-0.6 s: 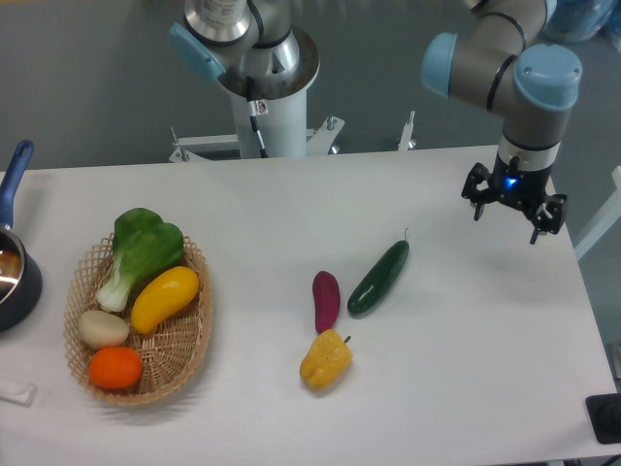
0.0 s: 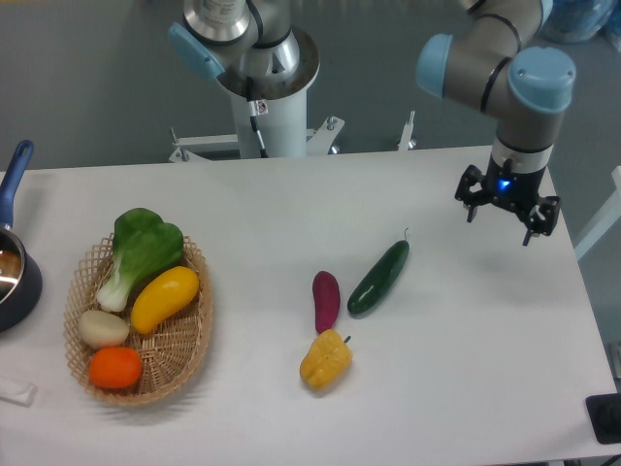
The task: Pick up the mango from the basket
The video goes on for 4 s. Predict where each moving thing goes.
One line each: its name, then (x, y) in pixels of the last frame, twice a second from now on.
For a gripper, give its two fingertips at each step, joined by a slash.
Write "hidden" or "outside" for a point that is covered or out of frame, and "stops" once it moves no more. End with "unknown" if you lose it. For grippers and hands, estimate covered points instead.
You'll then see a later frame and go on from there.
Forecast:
yellow mango: (164, 299) (164, 299) (164, 299) (164, 299) (164, 299) (164, 299) (174, 299) (196, 301) (219, 302)
black robot gripper: (470, 221)/(525, 245) (424, 228)/(478, 251) (377, 235)/(432, 258) (267, 259)/(317, 286) (175, 279)/(222, 309) (152, 283)/(197, 312) (149, 287)/(193, 314) (172, 291)/(213, 312) (195, 296)/(234, 309)

